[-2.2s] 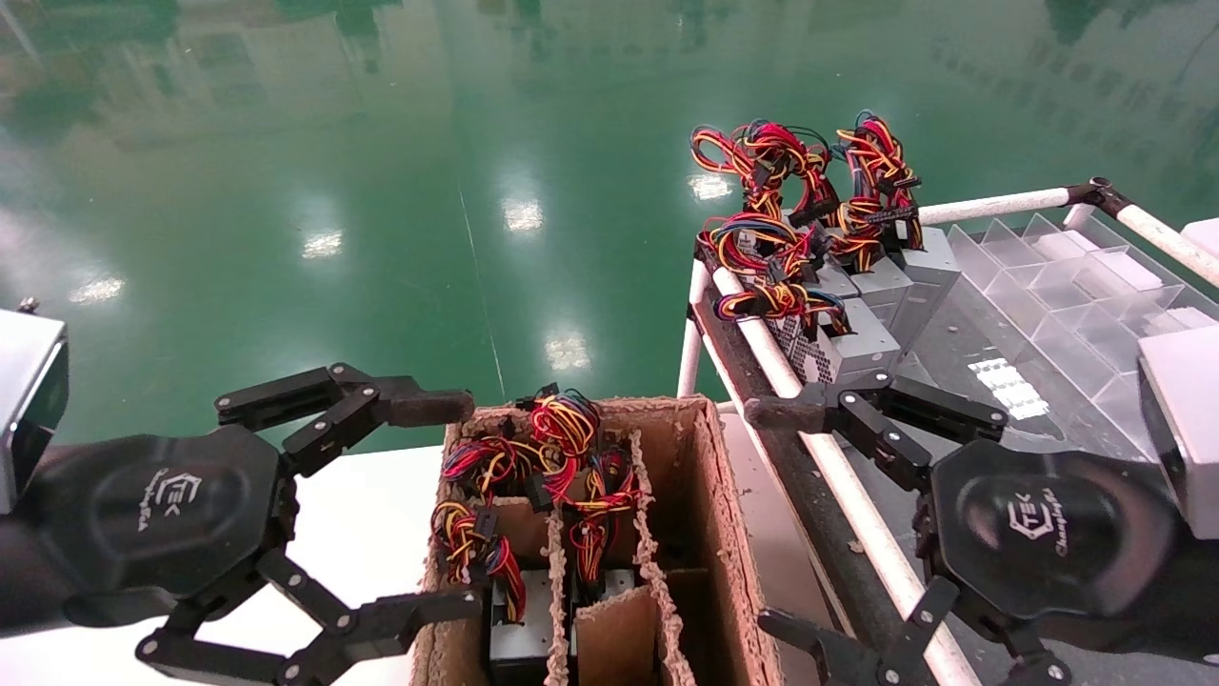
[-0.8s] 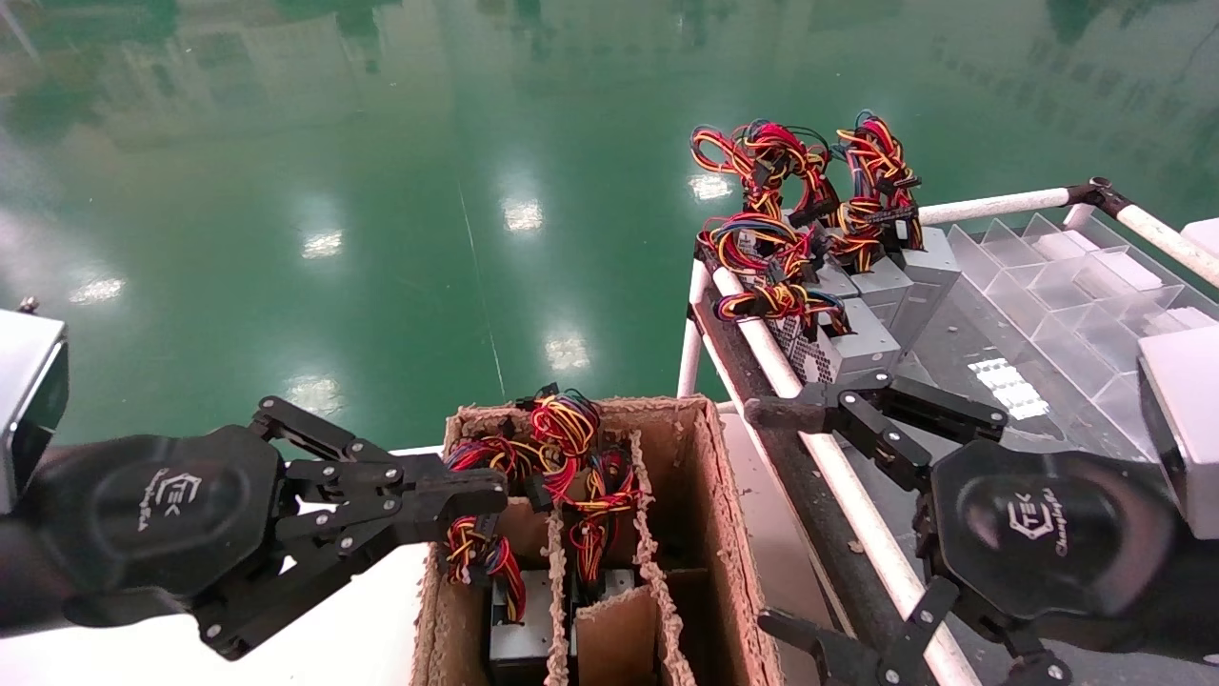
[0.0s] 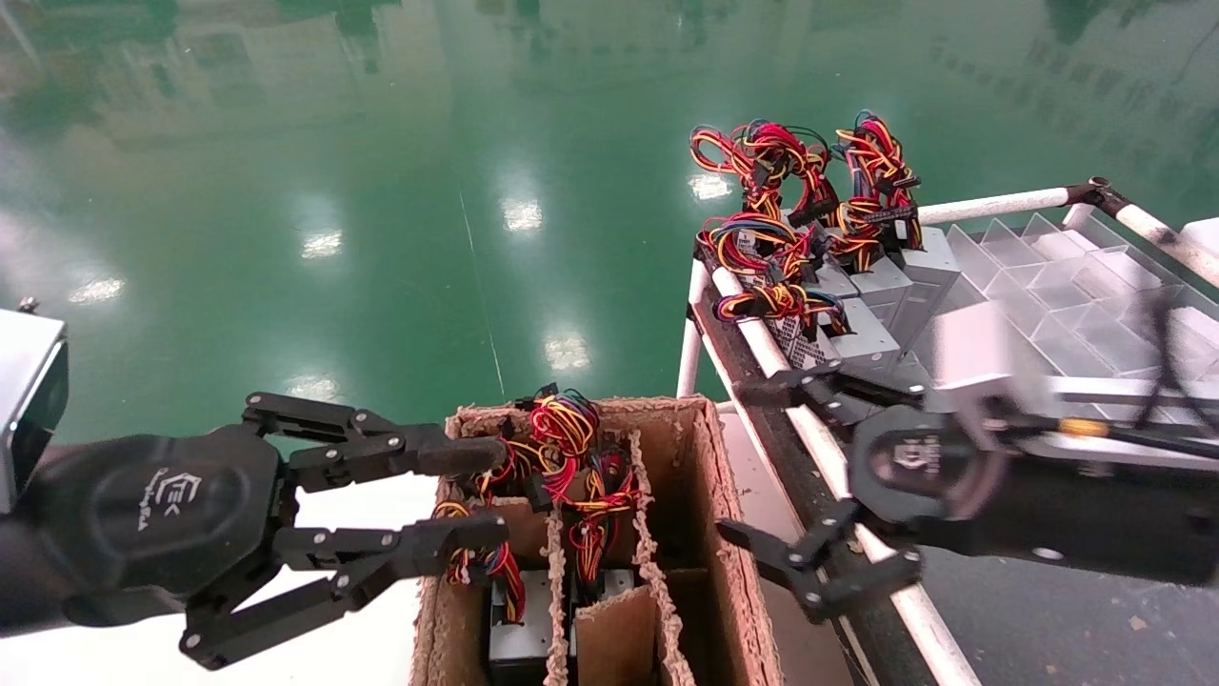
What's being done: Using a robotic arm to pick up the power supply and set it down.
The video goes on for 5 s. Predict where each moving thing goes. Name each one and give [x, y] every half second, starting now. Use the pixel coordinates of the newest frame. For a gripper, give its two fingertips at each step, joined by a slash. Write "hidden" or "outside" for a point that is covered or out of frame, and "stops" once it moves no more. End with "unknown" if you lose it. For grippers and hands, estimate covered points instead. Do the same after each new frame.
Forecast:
grey power supply with coloured cables: [600, 564] [600, 564] [600, 564] [600, 564] [600, 567] [601, 587] [603, 610] [604, 631] [604, 648] [607, 651] [611, 629]
robot's left gripper: [411, 494]/[413, 463] [398, 532]/[405, 431] [375, 568]/[388, 406] [365, 581]/[381, 399] stops
robot's right gripper: [701, 524]/[727, 411] [653, 562]/[670, 469] [611, 536]/[628, 454] [591, 533]/[609, 452] [589, 557]/[606, 477] [585, 592]/[602, 510] [587, 621]/[602, 536] [593, 637]/[602, 559] [601, 631]/[604, 585] [602, 614]/[603, 600] [600, 591]/[601, 586]

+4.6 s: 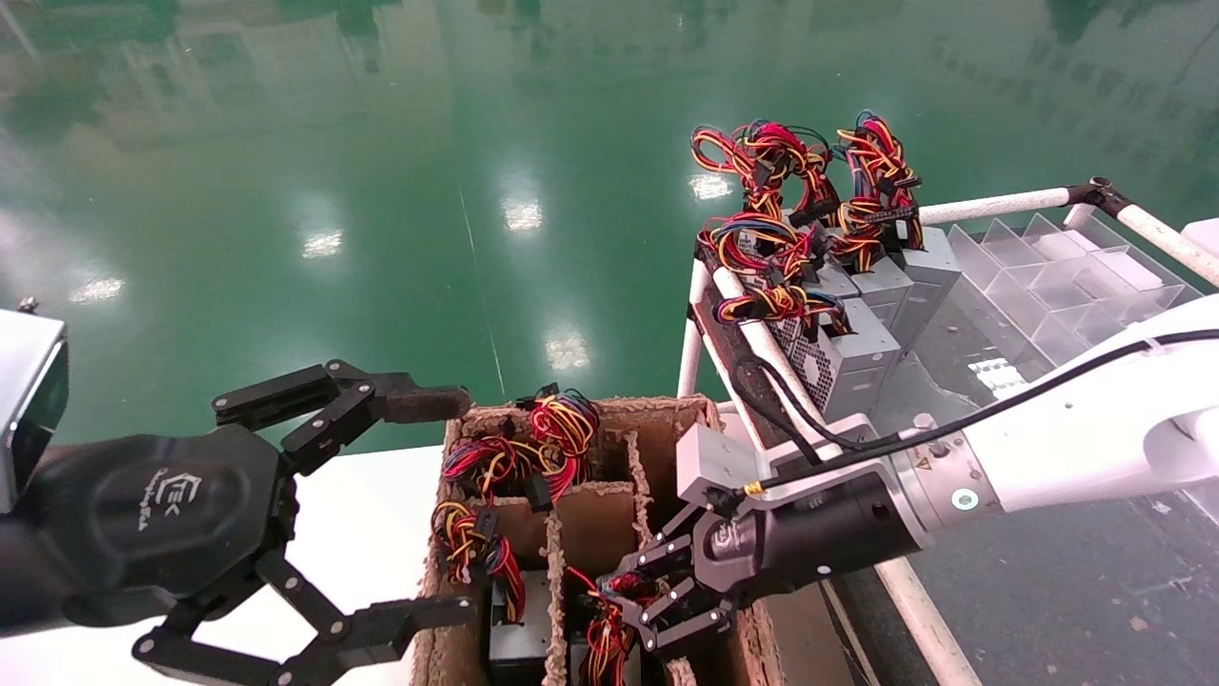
grey power supply with coloured cables: [608, 652] [611, 623] [616, 563] [625, 497] [664, 401] [776, 325] [870, 325] [956, 344] [997, 355] [971, 355] [945, 356]
robot's right gripper: [604, 613]/[604, 602] [598, 578]/[599, 573] [599, 491]/[600, 487] [625, 356]/[626, 352] [684, 232]/[686, 229] [788, 136]/[789, 134] [943, 103]/[945, 102] [1084, 108]/[1086, 107] [1055, 187]/[1056, 186] [1010, 209]/[1012, 208] [975, 208]/[978, 207]

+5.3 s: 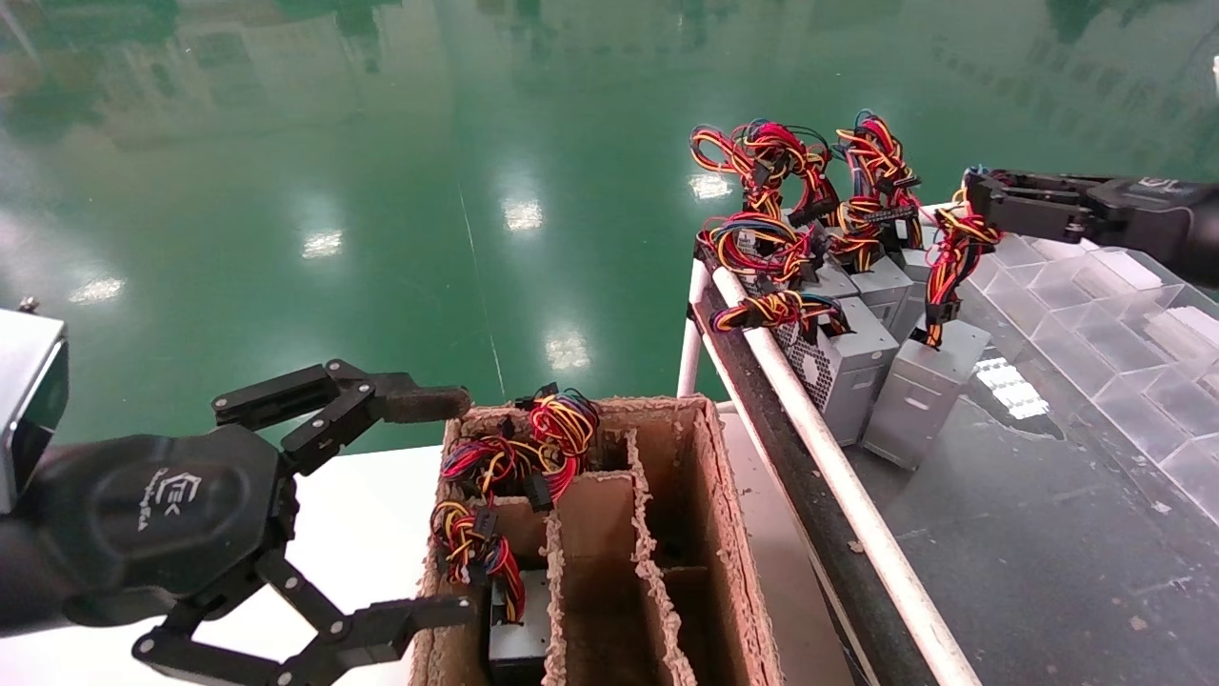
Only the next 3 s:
grey power supply with coloured cables: [929, 356] [912, 335] stops
robot's right gripper: [959, 193]/[962, 192] [916, 171]/[919, 170] [902, 175]/[905, 174] [912, 173]/[920, 170] [934, 142]/[960, 134] [910, 143]/[947, 125] [830, 233]/[864, 192]

